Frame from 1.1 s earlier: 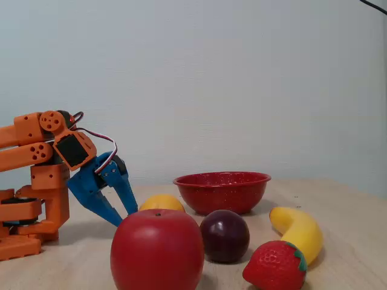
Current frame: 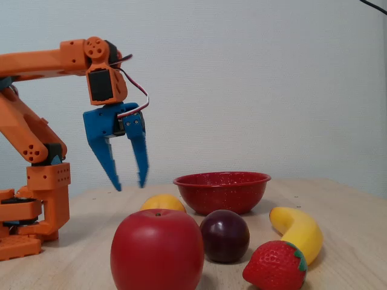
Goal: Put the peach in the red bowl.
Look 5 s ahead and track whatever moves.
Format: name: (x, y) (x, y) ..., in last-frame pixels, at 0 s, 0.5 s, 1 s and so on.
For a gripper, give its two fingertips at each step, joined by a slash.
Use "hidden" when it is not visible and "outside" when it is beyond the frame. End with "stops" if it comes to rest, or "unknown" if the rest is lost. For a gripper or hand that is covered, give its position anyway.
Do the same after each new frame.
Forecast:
yellow-orange peach: (162, 217) (162, 217) (162, 217) (164, 217) (165, 217) (182, 192) (216, 135) (213, 123) (219, 170) (227, 182) (229, 191)
blue gripper: (119, 190)/(142, 187) (123, 200)/(171, 197) (129, 212)/(195, 211) (134, 229)/(200, 231) (135, 232)/(200, 235) (154, 208)/(215, 204) (194, 156)/(249, 136) (201, 143)/(235, 118) (204, 178)/(236, 163) (203, 152)/(220, 142) (192, 143)/(196, 138)

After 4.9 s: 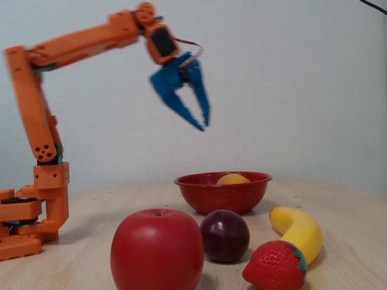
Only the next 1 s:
yellow-orange peach: (233, 191) (210, 191) (215, 192)
blue gripper: (203, 131)/(207, 126) (148, 190)/(152, 184) (125, 228)/(134, 220)

